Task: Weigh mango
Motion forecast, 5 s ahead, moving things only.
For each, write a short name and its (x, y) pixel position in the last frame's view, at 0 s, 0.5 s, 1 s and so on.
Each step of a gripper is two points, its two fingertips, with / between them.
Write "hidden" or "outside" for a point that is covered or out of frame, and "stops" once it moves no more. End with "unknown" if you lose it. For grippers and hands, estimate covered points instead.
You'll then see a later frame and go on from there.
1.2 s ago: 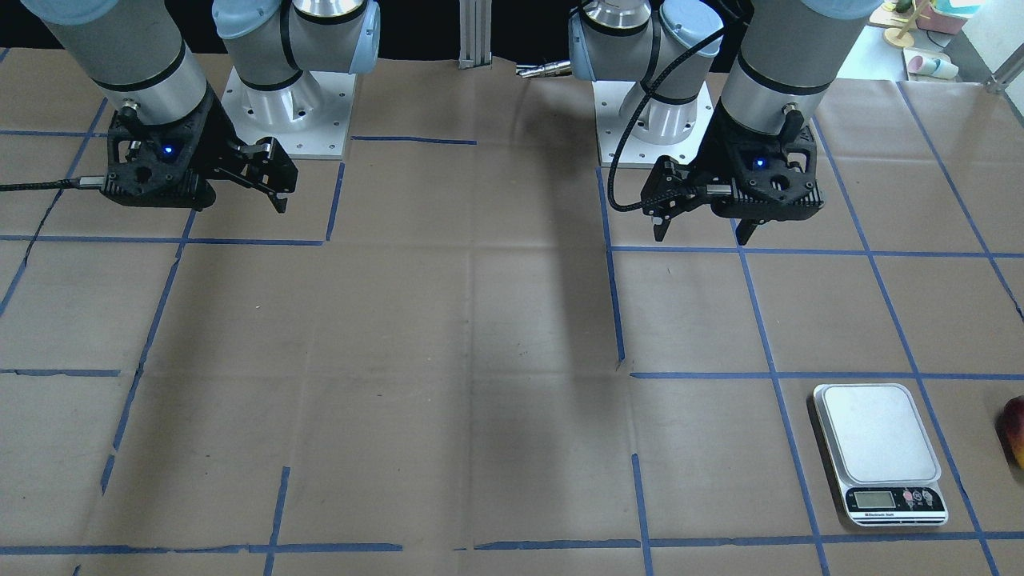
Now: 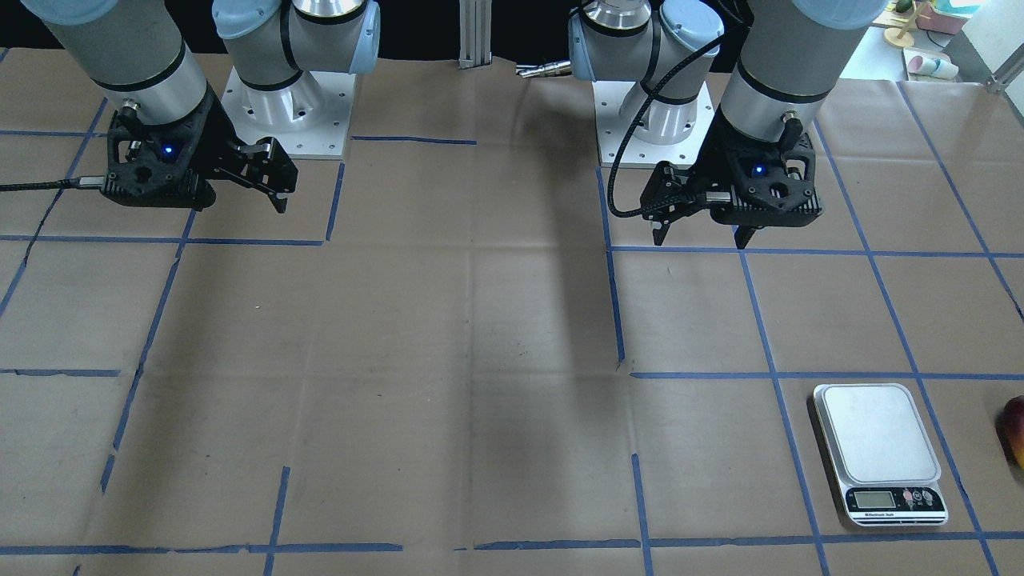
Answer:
red-yellow mango: (1022, 434) (1022, 434) (1022, 434) (1022, 434) (1022, 434) (1022, 434) (1022, 434) (1006, 432) (978, 428) (949, 426) (910, 427)
robot's left gripper: (730, 246)/(657, 242) (731, 249)/(657, 245) (775, 264)/(705, 265) (910, 301)/(852, 309) outside/(974, 363) outside/(1021, 413) outside/(1017, 432) outside/(1003, 435) outside/(1007, 439) (962, 424)/(924, 420) (899, 424)/(862, 419)

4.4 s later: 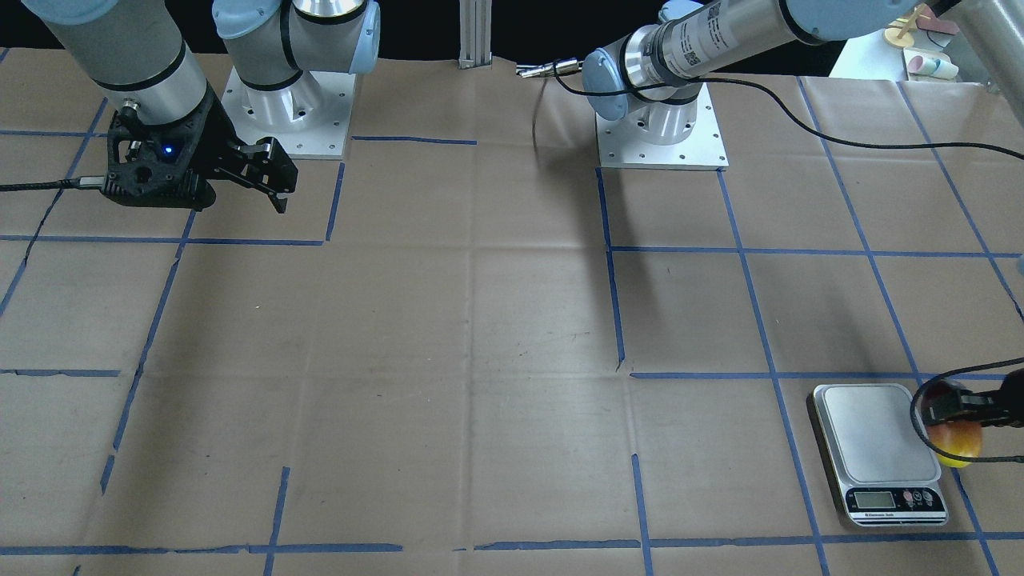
red-yellow mango: (954, 426) (914, 427) (889, 428) (892, 431) stops
robot's left gripper: (974, 425)/(936, 421) (901, 424)/(864, 419) (910, 436)/(871, 430) (913, 440)/(874, 435) (918, 437)/(867, 429) (952, 419)/(888, 411) (892, 340)/(822, 336) (766, 247)/(693, 247) (739, 215)/(669, 221) (732, 209)/(663, 214) (732, 212)/(662, 213)

